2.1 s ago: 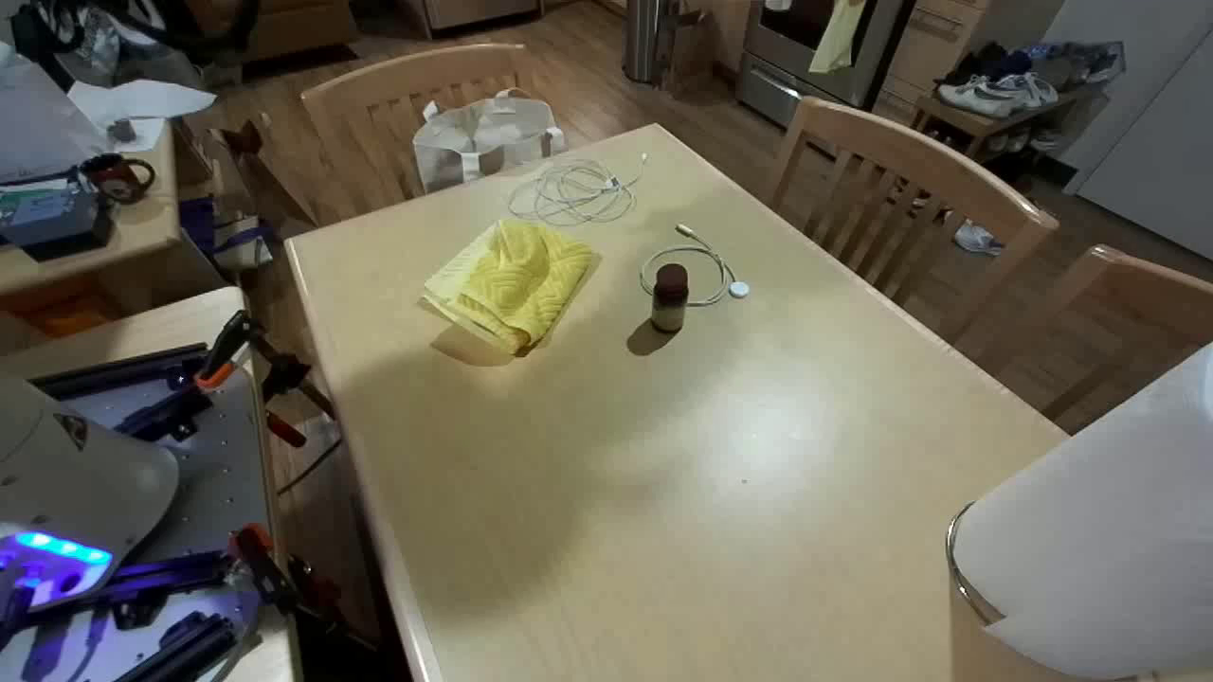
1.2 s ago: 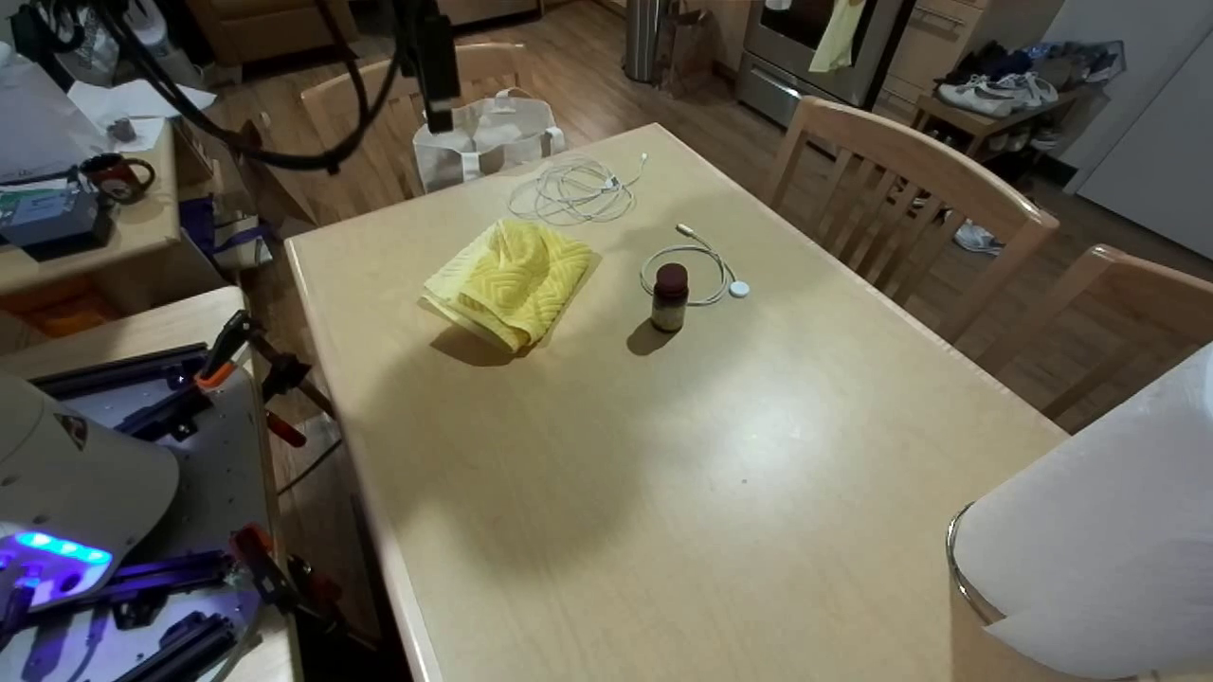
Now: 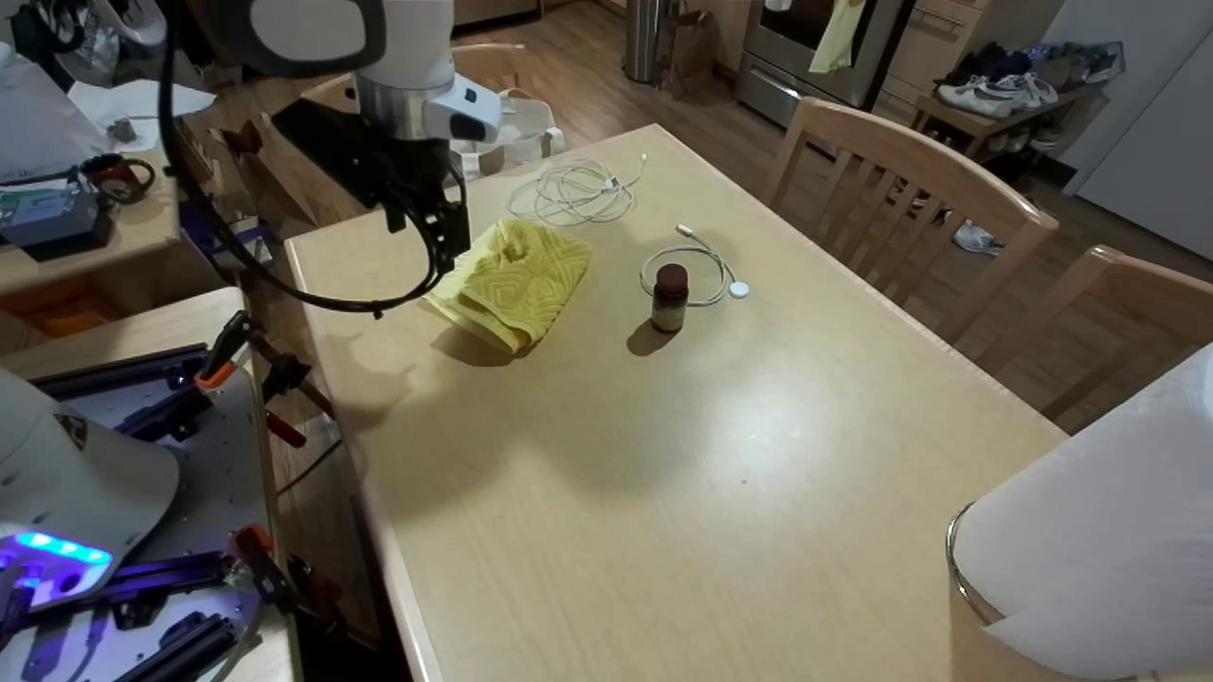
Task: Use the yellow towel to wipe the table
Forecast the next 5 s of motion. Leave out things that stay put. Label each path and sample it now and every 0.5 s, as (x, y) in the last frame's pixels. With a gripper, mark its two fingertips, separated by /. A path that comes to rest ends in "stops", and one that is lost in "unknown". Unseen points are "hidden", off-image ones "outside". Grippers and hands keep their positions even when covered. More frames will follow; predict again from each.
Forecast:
yellow towel: (510, 284) (510, 286) (511, 288) (512, 291) (513, 305) (554, 346) (594, 400) (561, 375) (487, 335) (454, 343) (481, 400)
gripper: (443, 270)/(400, 232) (480, 271)/(434, 250) (495, 279)/(448, 263) (511, 313)/(469, 300) (504, 333)/(484, 325) (523, 383)/(516, 376) (549, 419)/(545, 409) (523, 393)/(520, 382) (421, 339)/(416, 330) (411, 363)/(407, 354) (433, 408)/(432, 396)

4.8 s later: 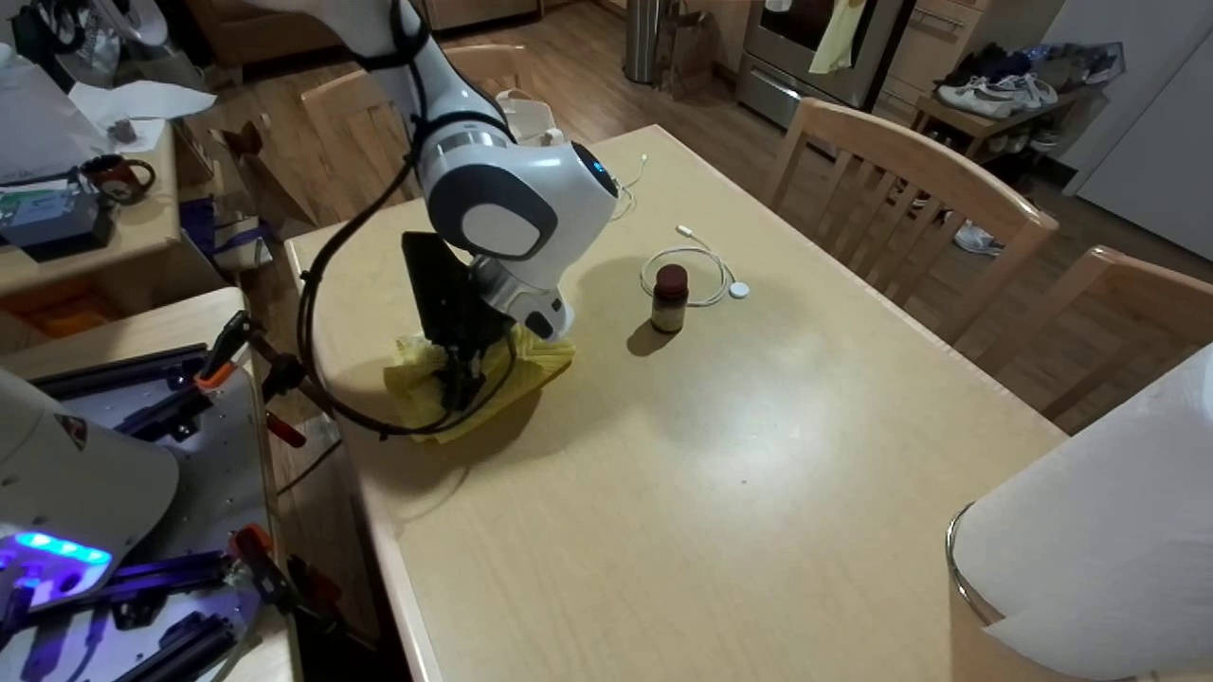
yellow towel: (476, 377) (490, 436) (485, 402) (480, 379) (460, 327) (427, 306) (471, 355) (493, 436) (494, 388) (492, 307) (518, 297)
gripper: (428, 389)/(425, 379) (435, 429)/(438, 416) (433, 412)/(433, 400) (436, 405)/(435, 394) (429, 356)/(425, 348) (399, 333)/(394, 326) (432, 376)/(430, 366) (448, 454)/(451, 441) (465, 396)/(467, 385) (450, 305)/(446, 297) (482, 324)/(478, 317)

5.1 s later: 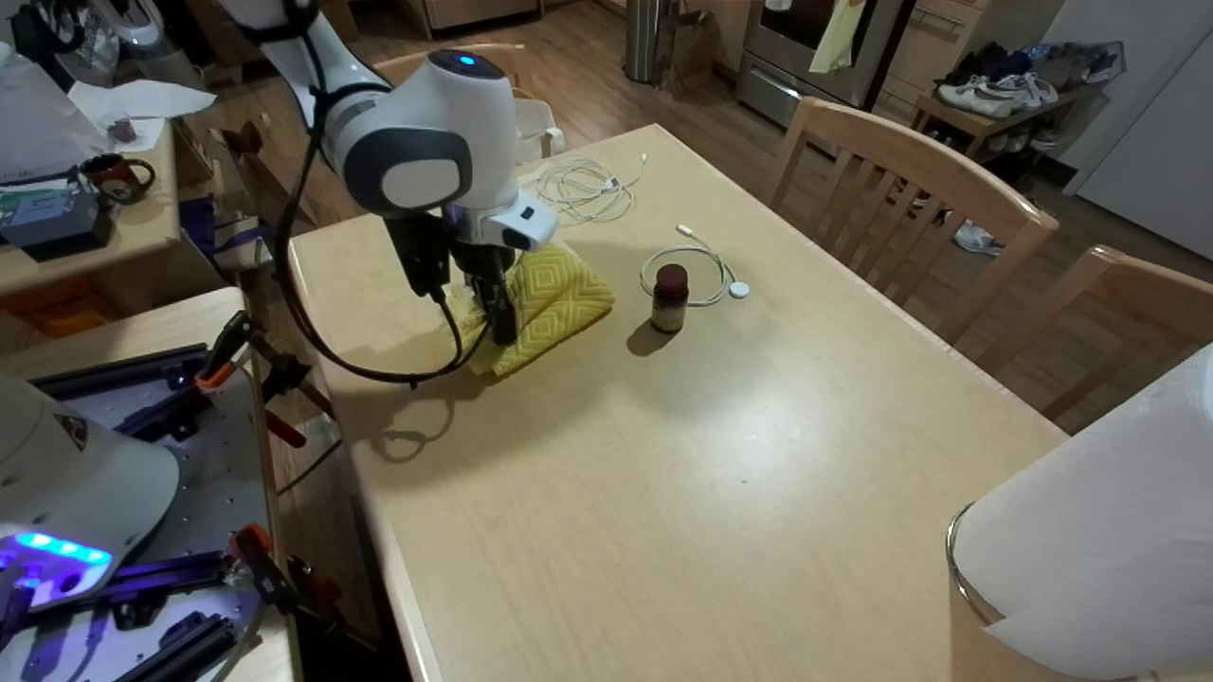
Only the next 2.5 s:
yellow towel: (529, 303) (593, 380) (582, 371) (566, 357) (558, 350) (557, 349)
gripper: (493, 333)/(489, 325) (548, 394)/(546, 384) (555, 469)/(557, 456) (530, 406)/(530, 379) (506, 330)/(492, 288) (487, 322)/(464, 280)

